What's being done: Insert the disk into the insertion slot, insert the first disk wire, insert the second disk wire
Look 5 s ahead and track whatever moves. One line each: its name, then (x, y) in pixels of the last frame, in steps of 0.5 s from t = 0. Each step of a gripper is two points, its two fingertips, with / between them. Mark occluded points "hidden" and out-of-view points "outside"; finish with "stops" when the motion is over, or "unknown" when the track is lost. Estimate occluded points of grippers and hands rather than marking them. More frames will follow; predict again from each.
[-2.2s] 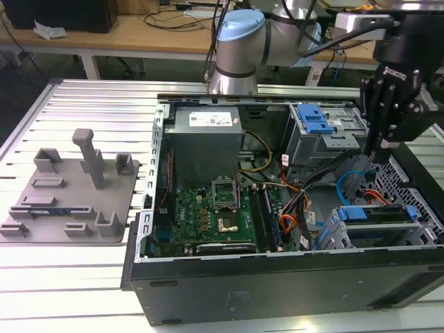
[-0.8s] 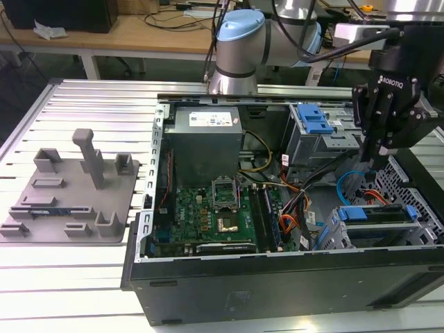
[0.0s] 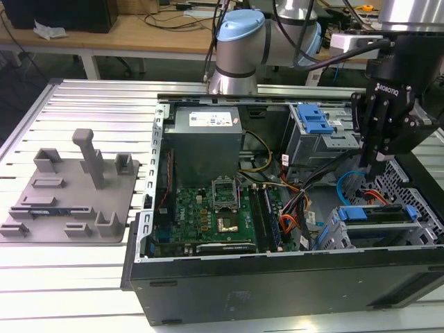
gripper: (366, 167)/(375, 174) (366, 169)/(375, 176) (366, 172)/(375, 179) (370, 176)/(373, 179) (371, 177)/(374, 179) (367, 175)/(369, 177) (371, 182)/(373, 185) (373, 186)/(376, 189) (371, 184)/(373, 186) (367, 180)/(369, 183) (360, 179)/(362, 182)

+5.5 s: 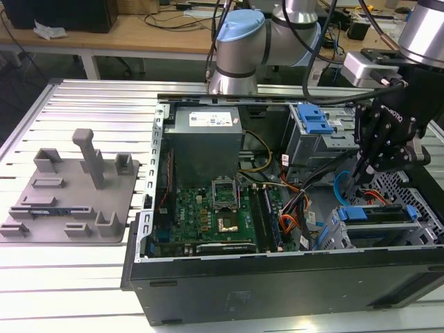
blue SATA cable: (343, 185) (345, 186) (346, 186) (348, 186) (351, 186) (354, 186) (356, 188) stops
gripper: (360, 178)/(362, 181) (363, 178)/(365, 181) (364, 180)/(366, 183) (372, 183)/(374, 187) (375, 184)/(377, 187) (380, 187)/(382, 190) (384, 194)/(386, 197) (385, 197)/(388, 200) stops

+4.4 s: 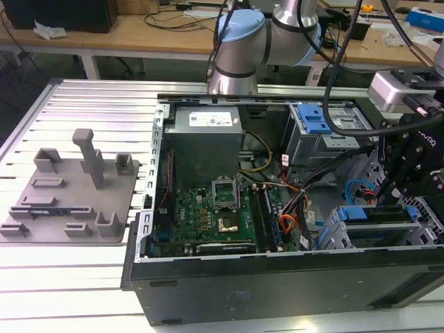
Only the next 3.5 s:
gripper: (384, 199)/(387, 202) (384, 199)/(386, 203) (384, 200)/(386, 203) (383, 201)/(386, 204) (383, 202)/(385, 205) (381, 204)/(384, 207) (379, 203)/(383, 210) (389, 189)/(395, 197)

